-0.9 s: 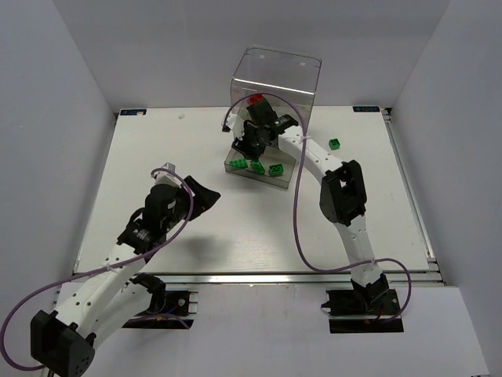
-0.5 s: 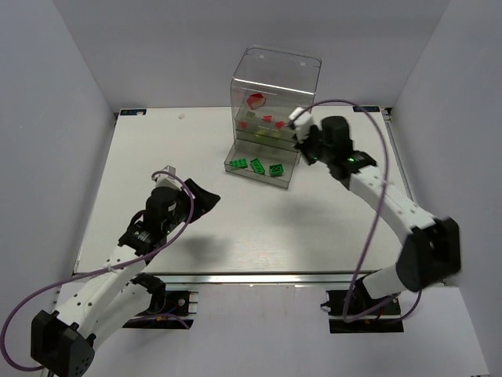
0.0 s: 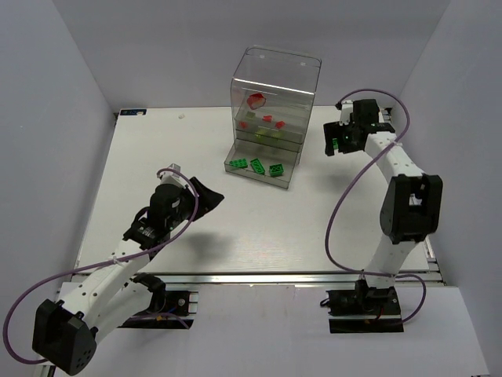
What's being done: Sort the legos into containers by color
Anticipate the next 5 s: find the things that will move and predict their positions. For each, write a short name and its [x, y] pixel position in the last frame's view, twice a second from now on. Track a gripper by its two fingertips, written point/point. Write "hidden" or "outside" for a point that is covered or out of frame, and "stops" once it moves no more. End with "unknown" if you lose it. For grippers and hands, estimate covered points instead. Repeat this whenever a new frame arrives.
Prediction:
small green lego brick: [334, 144] [334, 144] [336, 147] [342, 160] hidden [256, 149] [256, 148] hidden hidden hidden hidden
clear plastic drawer with green legos: [262, 163] [262, 163] [262, 163] [262, 163] [262, 163] [262, 163] [262, 163] [265, 151] [269, 138] stops
robot's right gripper: [326, 152]/[347, 148] [325, 142]/[344, 136] [332, 144]/[338, 142] [338, 169]/[343, 163] [292, 182]/[293, 173] [266, 156]/[272, 143] [265, 184]/[265, 184] [267, 172]/[267, 172] [273, 156]/[273, 156] [274, 162]/[274, 162] [274, 150]/[274, 150]

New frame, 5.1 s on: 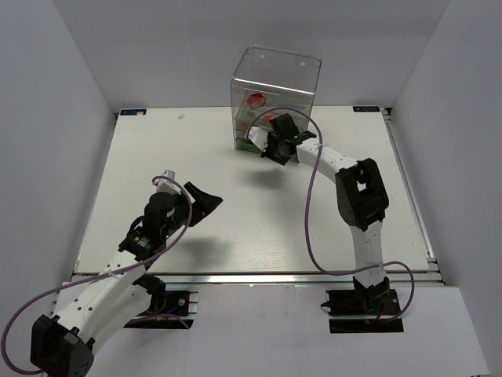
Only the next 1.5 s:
robot's left gripper: [208, 208]/[221, 199] [208, 208]/[221, 199] [208, 208]/[221, 199] [214, 199]/[229, 193]
robot's right gripper: [274, 158]/[274, 158] [280, 156]/[280, 156] [268, 181]/[272, 167] [267, 181]/[281, 165]

